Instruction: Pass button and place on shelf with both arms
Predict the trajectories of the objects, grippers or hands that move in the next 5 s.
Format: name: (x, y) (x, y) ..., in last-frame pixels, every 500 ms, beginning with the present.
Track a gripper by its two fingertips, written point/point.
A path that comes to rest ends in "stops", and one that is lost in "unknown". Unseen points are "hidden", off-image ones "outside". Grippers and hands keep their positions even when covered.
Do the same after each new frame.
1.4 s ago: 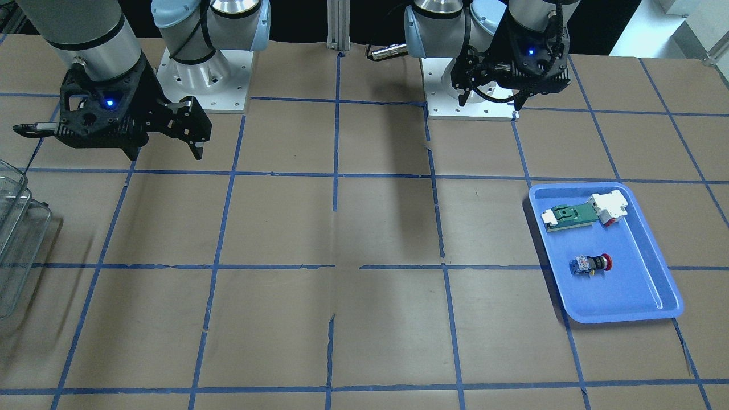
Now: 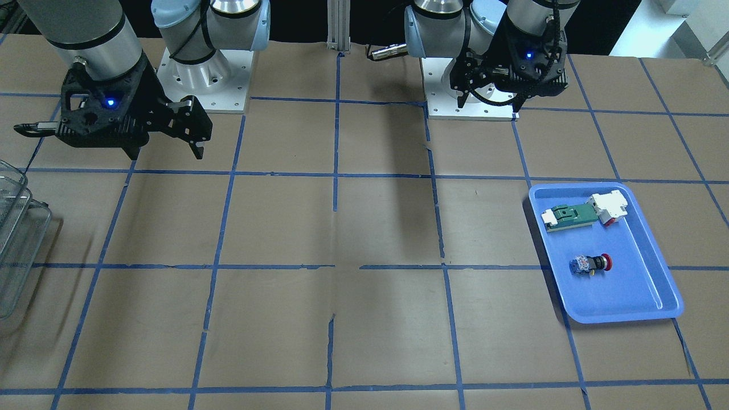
robot's left gripper: (511, 109)/(461, 105) (512, 111)/(462, 107) (550, 126)/(503, 130) (636, 143)/(607, 166) (663, 170)/(662, 204) (644, 205)/(661, 241) (632, 233)/(652, 269) (620, 245)/(640, 281) (608, 247)/(627, 282) (601, 245)/(617, 281) (591, 241)/(606, 276)

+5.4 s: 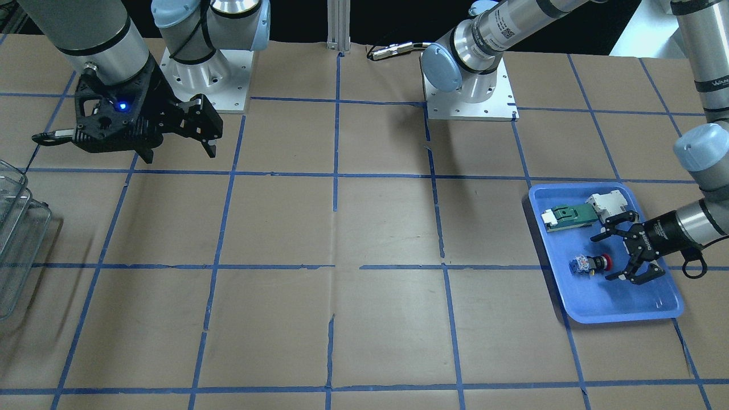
red-capped push button: (591, 263) (591, 263) (591, 263) (591, 263) (591, 263) (591, 263) (591, 260) (581, 256) (566, 252) (510, 231) (440, 204)
robot's left gripper: (591, 242)/(605, 277) (592, 243)/(605, 277) (595, 241)/(608, 274) (595, 241)/(608, 273) (594, 241)/(608, 273) (594, 242)/(606, 272) (594, 248)/(600, 264) (600, 248)/(606, 264) (587, 248)/(589, 264) (523, 228)/(522, 244) (432, 199)/(428, 217)
robot's right gripper: (211, 153)/(154, 158) (202, 152)/(144, 155) (195, 152)/(136, 154) (197, 152)/(137, 154) (197, 153)/(138, 155) (220, 147)/(164, 151) (239, 133)/(186, 140) (247, 125)/(198, 131) (246, 112)/(196, 119) (236, 114)/(184, 119) (242, 118)/(189, 136)

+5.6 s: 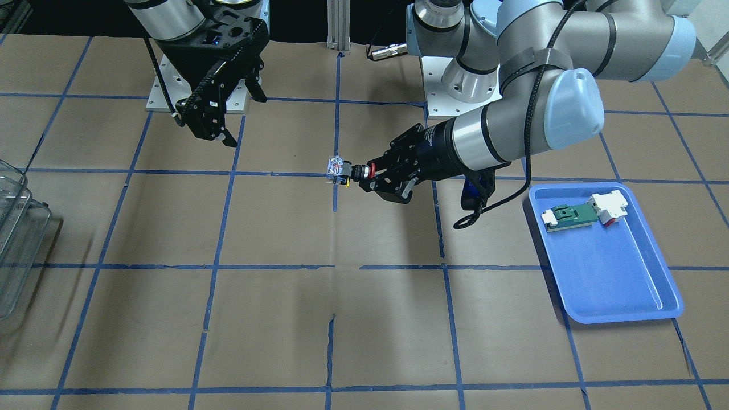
red-capped push button: (351, 171) (339, 168) (327, 166) (315, 163) (311, 161) (312, 158) (313, 158) (314, 158) (315, 158) (312, 161) (246, 172)
robot's left gripper: (370, 168)/(364, 186) (357, 160)/(350, 177) (339, 159)/(332, 176) (334, 159)/(327, 177) (331, 156)/(325, 174) (332, 154)/(325, 172) (332, 152)/(325, 170) (332, 152)/(325, 170) (333, 151)/(326, 170) (343, 141)/(329, 180) (417, 175)/(400, 212)
robot's right gripper: (260, 104)/(231, 144) (268, 95)/(258, 137) (283, 96)/(278, 139) (286, 104)/(279, 147) (293, 123)/(283, 168) (301, 128)/(292, 174) (310, 133)/(304, 175) (310, 153)/(308, 173) (311, 155)/(309, 175) (309, 156)/(308, 177) (278, 169)/(274, 190)

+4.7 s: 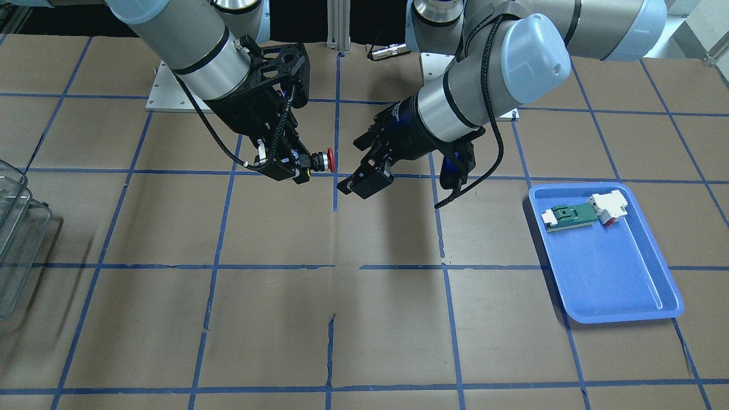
red-capped push button: (311, 162) (211, 178) (111, 194) hidden hidden hidden hidden hidden hidden hidden hidden
robot's left gripper: (358, 149)/(343, 188) (457, 185)/(436, 218) (525, 156)/(483, 171) (542, 133)/(492, 139) (544, 129)/(492, 130) (545, 129)/(492, 127) (539, 127)/(487, 123) (540, 127)/(488, 122) (539, 128)/(487, 123) (539, 127)/(487, 122) (539, 119)/(487, 114)
robot's right gripper: (304, 159)/(303, 179) (257, 175)/(252, 196) (145, 196)/(132, 218) outside outside outside outside (13, 148)/outside (135, 127)/(83, 162) (218, 125)/(160, 146) (202, 156)/(143, 158)

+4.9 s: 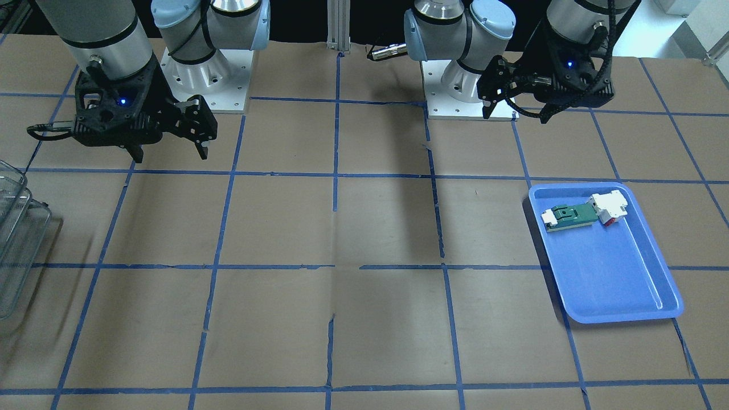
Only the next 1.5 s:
robot's left gripper: (539, 120)/(487, 116) (540, 109)/(488, 105) (537, 105)/(485, 101) (534, 106)/(483, 101)

